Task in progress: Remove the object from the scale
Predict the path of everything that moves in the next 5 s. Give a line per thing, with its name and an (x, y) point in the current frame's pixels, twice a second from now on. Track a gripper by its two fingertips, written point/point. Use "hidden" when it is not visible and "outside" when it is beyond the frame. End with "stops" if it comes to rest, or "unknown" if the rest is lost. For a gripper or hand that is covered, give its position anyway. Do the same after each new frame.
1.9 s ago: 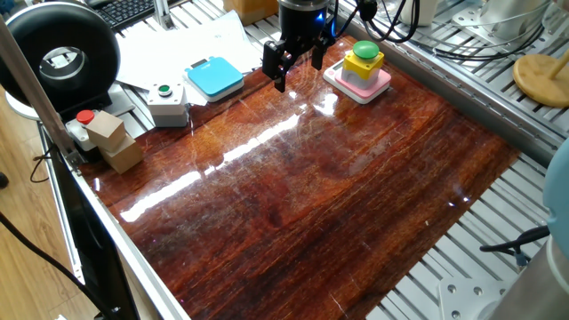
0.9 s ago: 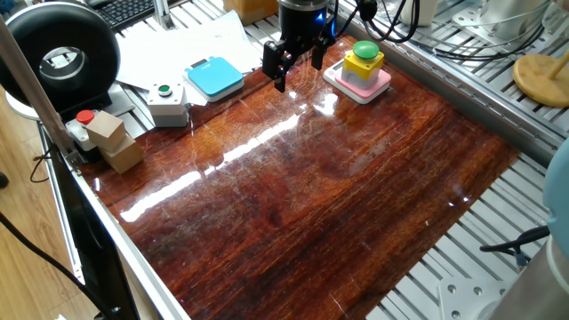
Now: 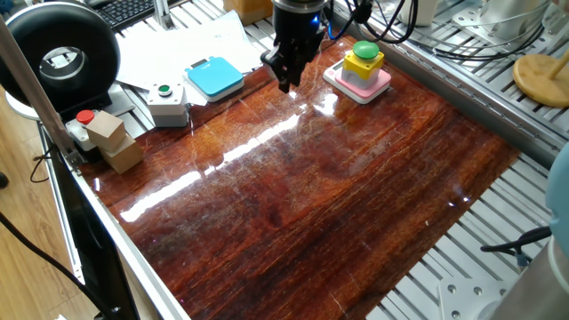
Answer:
gripper: (287, 86)/(287, 85) (295, 87)/(296, 87) (299, 93)/(299, 93) (298, 94)/(299, 94) (297, 95)/(298, 95) (297, 97)/(299, 96) (296, 97)/(304, 92) (315, 82)/(323, 72) (333, 75)/(341, 63) (338, 72)/(347, 63) (347, 59)/(355, 50)

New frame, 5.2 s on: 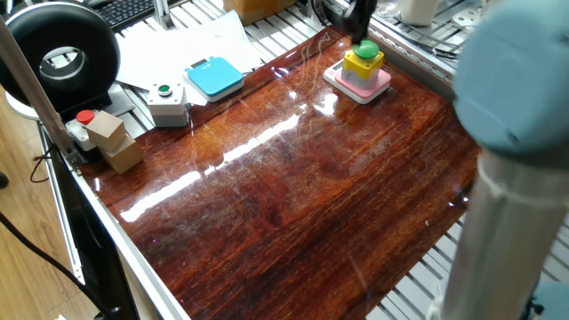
gripper: (357, 44)/(364, 35) (389, 29)/(393, 20) (396, 29)/(401, 19) (396, 30)/(403, 22) (394, 30)/(401, 20) (391, 30)/(398, 20) (389, 29)/(396, 20) (385, 29)/(392, 18) (376, 33)/(385, 20) (368, 38)/(378, 26) (363, 40)/(373, 28)

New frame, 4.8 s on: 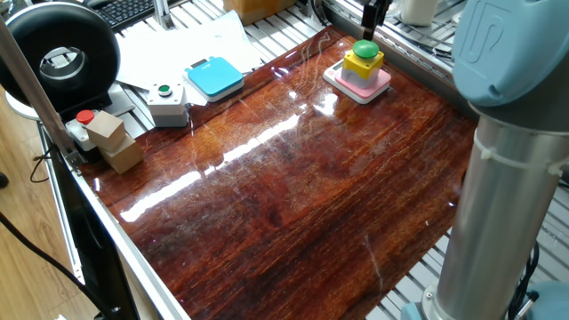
gripper: (365, 40)/(375, 27) (362, 40)/(372, 28) (361, 40)/(371, 28) (360, 41)/(370, 29) (360, 41)/(370, 29) (361, 41)/(370, 29) (359, 42)/(370, 30) (359, 46)/(371, 33) (358, 51)/(370, 38) (358, 55)/(369, 42) (358, 58)/(369, 45)

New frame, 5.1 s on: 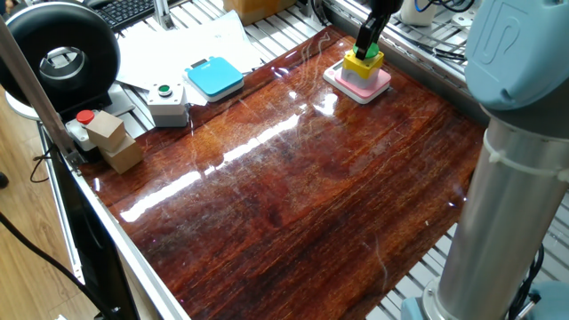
yellow and grey box with green push button: (363, 65) (363, 65) (365, 62) (357, 66) (347, 69) (340, 73) (321, 93) (307, 116) (301, 125) (296, 134) (293, 140)
gripper: (358, 58)/(369, 46) (359, 57)/(368, 48) (361, 54)/(370, 46) (353, 55)/(362, 49) (342, 60)/(350, 53) (335, 64)/(342, 55) (315, 86)/(324, 77) (301, 107)/(311, 99) (291, 118)/(302, 110) (284, 127)/(303, 114) (283, 131)/(304, 114)

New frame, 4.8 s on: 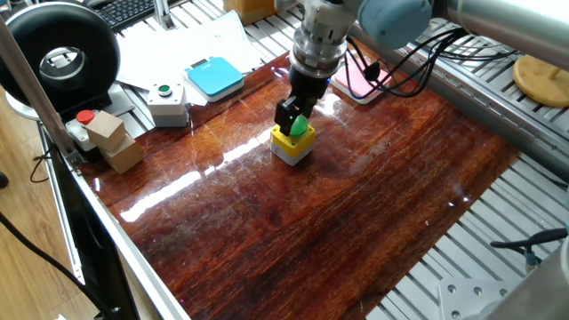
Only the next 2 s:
gripper: (283, 131)/(304, 114) (287, 127)/(306, 111) (316, 97)/(323, 90) (323, 80)/(331, 73) (327, 79)/(335, 71)

